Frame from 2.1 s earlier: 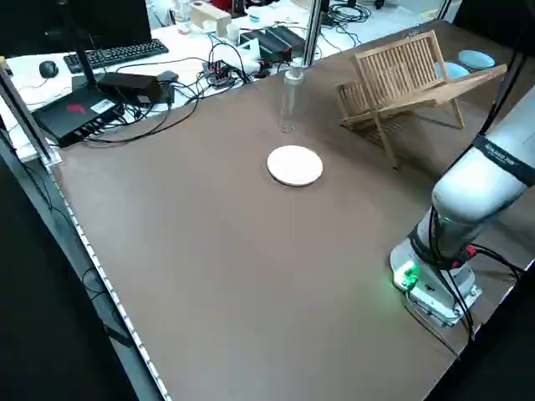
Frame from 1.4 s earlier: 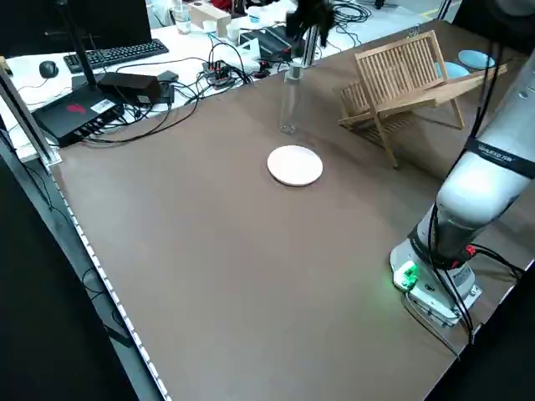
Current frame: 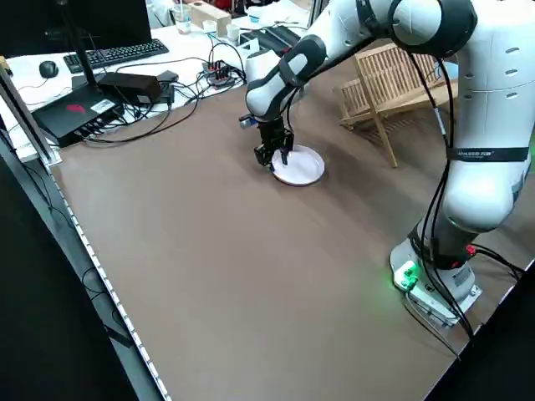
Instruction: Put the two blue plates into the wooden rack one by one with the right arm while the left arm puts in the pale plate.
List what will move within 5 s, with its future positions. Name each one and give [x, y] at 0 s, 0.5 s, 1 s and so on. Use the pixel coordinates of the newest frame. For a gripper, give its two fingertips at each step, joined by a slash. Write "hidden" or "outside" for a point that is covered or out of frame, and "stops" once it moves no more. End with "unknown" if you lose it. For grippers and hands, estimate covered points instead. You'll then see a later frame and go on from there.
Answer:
pale pink plate: [298, 165] [299, 166] [299, 166] [301, 159] [313, 141] [371, 106] [420, 76] [419, 82] [418, 89] [417, 94] [417, 95]
light blue plate: [450, 72] [450, 72] [451, 71] [452, 70] hidden hidden [493, 35] [481, 48] [469, 61] [459, 73] [457, 76]
left gripper: [272, 171]/[285, 164] [272, 170]/[282, 164] [272, 174]/[281, 168] [276, 169]/[283, 164] [290, 148]/[293, 145] [352, 109]/[355, 106] [405, 75]/[408, 71] [403, 73]/[406, 69] [400, 72]/[404, 66] [389, 66]/[395, 60] [343, 47]/[360, 41]
right gripper: [461, 64]/[472, 68] [460, 71]/[470, 74] [463, 72]/[468, 75] [476, 58]/[478, 60] [498, 33]/[500, 35] [508, 28]/[510, 31] [515, 25]/[517, 28] [504, 38]/[506, 41] [493, 50]/[495, 53] [484, 61]/[487, 63] [480, 63]/[489, 63]

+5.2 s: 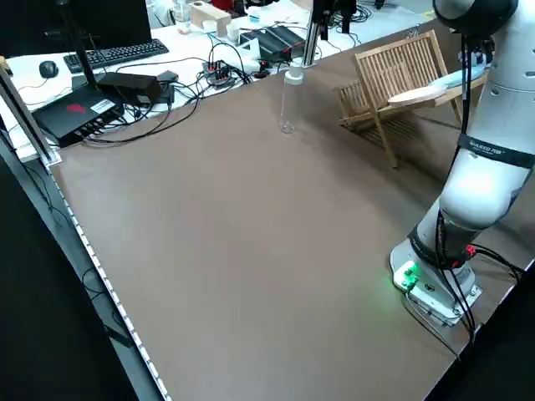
light blue plate: [476, 59] [476, 59] [476, 59] [476, 59] [476, 59] [476, 59] [476, 60] [476, 62] [484, 52] [504, 25] [498, 26]
right gripper: [479, 63]/[490, 63] [491, 40]/[503, 42] [497, 29]/[510, 34] [494, 38]/[507, 43] [490, 47]/[504, 52] [487, 54]/[500, 59] [484, 58]/[496, 63] [484, 59]/[492, 65] [492, 50]/[498, 55] [514, 25]/[518, 29] [513, 22]/[516, 25]

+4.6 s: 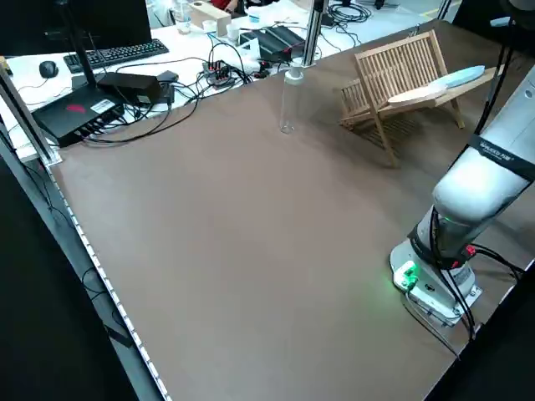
light blue plate: [508, 20] [496, 28] [484, 35] [472, 47] [462, 67] [459, 71] [455, 74] stops
right gripper: [518, 20]/[522, 23] [512, 22]/[515, 26] [505, 24]/[508, 28] [497, 33]/[499, 36] [485, 52]/[488, 56] [482, 56]/[487, 59] [478, 59]/[488, 59] [480, 43]/[493, 42] [482, 29]/[497, 28] outside outside

